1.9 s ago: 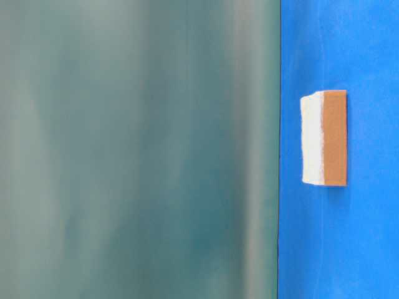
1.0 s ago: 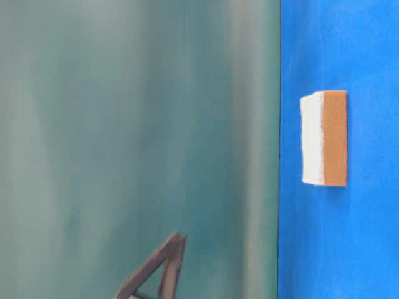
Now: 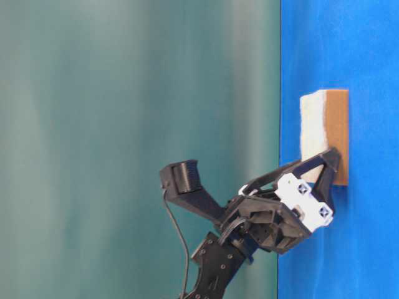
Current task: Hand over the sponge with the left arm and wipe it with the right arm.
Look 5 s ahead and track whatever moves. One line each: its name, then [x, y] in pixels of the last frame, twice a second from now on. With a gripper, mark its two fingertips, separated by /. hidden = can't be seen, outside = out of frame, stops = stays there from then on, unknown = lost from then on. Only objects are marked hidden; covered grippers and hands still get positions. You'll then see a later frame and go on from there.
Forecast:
orange and white sponge: [325, 138] [305, 141] [286, 145] [232, 153] [235, 156] [236, 157] [239, 158] [243, 161] [249, 160] [241, 153] [249, 147]
left gripper: [338, 150]/[320, 154] [315, 155]/[304, 158] [293, 160]/[287, 161] [243, 176]/[236, 176] [246, 179]/[239, 178] [247, 179]/[239, 179] [248, 180]/[240, 179] [249, 182]/[242, 181] [239, 180]/[228, 178] [190, 233]/[178, 229] [155, 274]/[143, 268]
right gripper: outside outside outside outside [116, 14]/[123, 11] [163, 75]/[173, 63] [228, 129]/[216, 126] [249, 146]/[235, 144] [251, 145]/[243, 142] [241, 137]/[236, 134] [249, 130]/[244, 128]

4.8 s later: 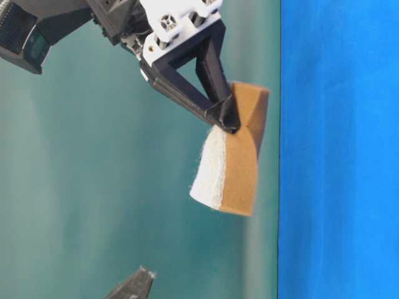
orange and white sponge: [233, 149] [273, 143] [314, 137] [349, 133] [369, 137] [388, 141] [381, 139] [338, 128] [356, 138] [398, 149] [393, 144]
right gripper: [234, 131]/[229, 129] [274, 128]/[269, 126] [313, 125]/[308, 123] [348, 122]/[343, 121] [368, 121]/[365, 120] [387, 120]/[386, 119] [381, 119]/[379, 118] [337, 118]/[332, 117] [360, 124]/[355, 122] [398, 122]/[398, 121] [393, 126]/[392, 124]

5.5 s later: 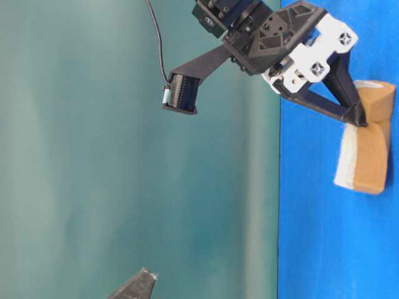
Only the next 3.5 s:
left gripper: [157, 275]/[145, 268] [157, 275]/[145, 268] [157, 275]/[145, 269] [157, 275]/[145, 269] [158, 275]/[145, 269] [154, 284]/[141, 278] [147, 297]/[135, 291] outside
right gripper: [365, 126]/[359, 124] [367, 128]/[361, 126] [381, 128]/[355, 126] [299, 123]/[277, 122] [203, 100]/[199, 94] [157, 73]/[164, 59] [147, 53]/[152, 36] outside

